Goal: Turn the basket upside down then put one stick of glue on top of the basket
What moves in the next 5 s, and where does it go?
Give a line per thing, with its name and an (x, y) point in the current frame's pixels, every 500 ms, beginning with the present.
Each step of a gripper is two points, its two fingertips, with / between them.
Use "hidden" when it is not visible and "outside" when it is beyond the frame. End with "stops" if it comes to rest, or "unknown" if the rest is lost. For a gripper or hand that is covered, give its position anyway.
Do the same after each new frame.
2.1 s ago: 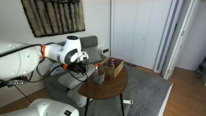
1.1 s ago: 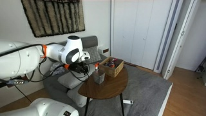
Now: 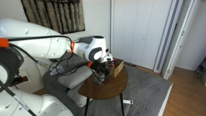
gray wire mesh basket: (99, 77) (99, 77) (101, 78) (102, 80) stops
gripper: (106, 77)/(98, 73) (109, 82)/(101, 77) (113, 85)/(106, 80) (113, 89)/(105, 84) (111, 93)/(104, 86) (110, 88)/(102, 83) (102, 77)/(93, 75) (102, 74)/(92, 74) (104, 73)/(95, 73) (107, 73)/(98, 73) (107, 74)/(98, 75)

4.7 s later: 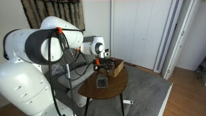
gray wire mesh basket: (102, 81) (102, 81) (102, 81) (102, 81) (102, 81) (102, 80) (103, 79) (102, 77) (100, 76) (100, 75) (103, 79)
gripper: (107, 74)/(98, 74) (107, 74)/(99, 75) (108, 74)/(99, 75) (108, 74)/(99, 74) (108, 75)/(99, 75) (107, 77)/(99, 77) (106, 75)/(99, 75) (104, 73)/(97, 73) (102, 71)/(96, 72) (102, 70)/(96, 72) (106, 72)/(98, 74)

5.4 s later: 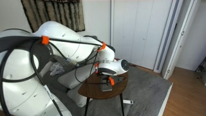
white glue stick with orange cap: (97, 68) (97, 68) (97, 68) (97, 68) (97, 68) (97, 68) (97, 68) (97, 68) (97, 68) (101, 65) (105, 65)
gripper: (106, 73)/(98, 75) (102, 69)/(94, 71) (99, 65)/(91, 67) (96, 64)/(88, 65) (97, 64)/(89, 64) (98, 65)/(90, 65) (98, 65)/(92, 66) (98, 66)/(95, 66) (97, 65)/(95, 66) (100, 61)/(97, 61) (108, 61)/(105, 61)

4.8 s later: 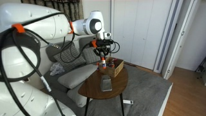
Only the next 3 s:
white glue stick with orange cap: (104, 63) (107, 68) (106, 72) stops
gripper: (105, 59)/(102, 60) (109, 65)/(106, 65) (108, 69)/(105, 69) (108, 69)/(104, 69) (110, 65)/(100, 65) (105, 57)/(94, 58) (104, 54)/(92, 56)

